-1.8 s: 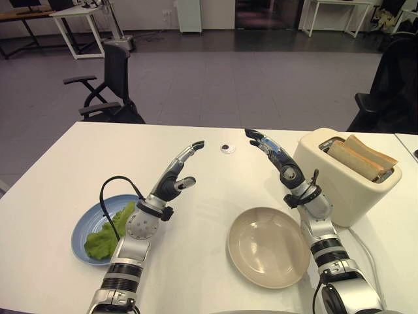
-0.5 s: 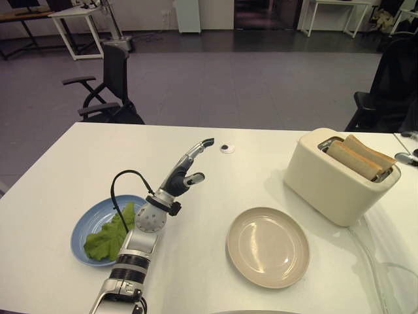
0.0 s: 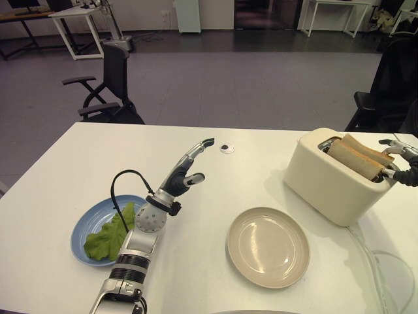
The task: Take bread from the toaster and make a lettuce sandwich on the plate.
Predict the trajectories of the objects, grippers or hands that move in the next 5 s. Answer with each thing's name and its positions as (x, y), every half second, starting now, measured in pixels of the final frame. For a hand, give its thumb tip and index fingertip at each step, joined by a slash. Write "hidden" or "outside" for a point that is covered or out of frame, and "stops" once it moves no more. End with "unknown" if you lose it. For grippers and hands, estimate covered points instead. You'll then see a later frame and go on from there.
first bread slice: (362, 162) (381, 126) (321, 188) (270, 241) (267, 246) stops
green lettuce leaf: (112, 236) (112, 236) (112, 236) (112, 236) (110, 242) (108, 245) (108, 245) (107, 245) (119, 243) (209, 232) (253, 237)
blue plate: (113, 230) (113, 230) (113, 230) (113, 230) (112, 233) (111, 235) (111, 235) (110, 236) (105, 239) stops
left robot hand: (203, 177)/(214, 143) (193, 175)/(202, 139) (152, 208)/(155, 177) (117, 237)/(115, 212) (108, 241)/(111, 222) (98, 232)/(106, 215) (105, 231)/(109, 213) (119, 237)/(118, 217) (129, 234)/(134, 218) (218, 227)/(229, 214) (264, 243)/(278, 225)
right robot hand: (381, 171)/(383, 152) (415, 124)/(417, 118) (339, 174)/(333, 172) (272, 218)/(256, 215) (258, 221)/(235, 214) (260, 214)/(235, 208) (262, 211)/(236, 205) (262, 211)/(236, 204) (266, 203)/(240, 194) (291, 158)/(259, 140) (295, 150)/(262, 129)

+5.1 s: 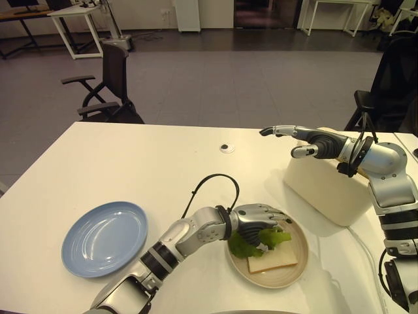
first bread slice: (268, 246) (268, 246) (268, 246) (268, 246) (268, 246) (268, 246) (268, 246) (269, 245) (270, 244) (270, 244) (256, 217)
second bread slice: (351, 169) (351, 169) (351, 169) (353, 161) (343, 159) (297, 210) (271, 240) (269, 238) (268, 236) (268, 237) (251, 212)
green lettuce leaf: (255, 241) (262, 243) (262, 243) (262, 243) (262, 243) (262, 243) (262, 243) (263, 240) (266, 237) (265, 237) (251, 211)
beige plate: (268, 247) (268, 247) (268, 247) (268, 247) (268, 247) (268, 247) (268, 247) (269, 247) (270, 246) (270, 246) (254, 217)
left robot hand: (268, 249)/(282, 230) (286, 260)/(303, 222) (234, 205)/(248, 162) (210, 187)/(222, 142) (203, 203)/(214, 141) (221, 254)/(242, 185) (232, 286)/(257, 230) (230, 289)/(254, 237) (230, 287)/(253, 234) (188, 288)/(193, 285) (224, 264)/(232, 259)
right robot hand: (293, 153)/(261, 133) (285, 163)/(257, 144) (334, 165)/(330, 140) (356, 157)/(360, 136) (353, 150)/(349, 130) (303, 195)/(293, 177) (270, 221)/(253, 211) (283, 205)/(257, 193) (308, 184)/(272, 162) (348, 294)/(340, 292) (293, 263)/(285, 260)

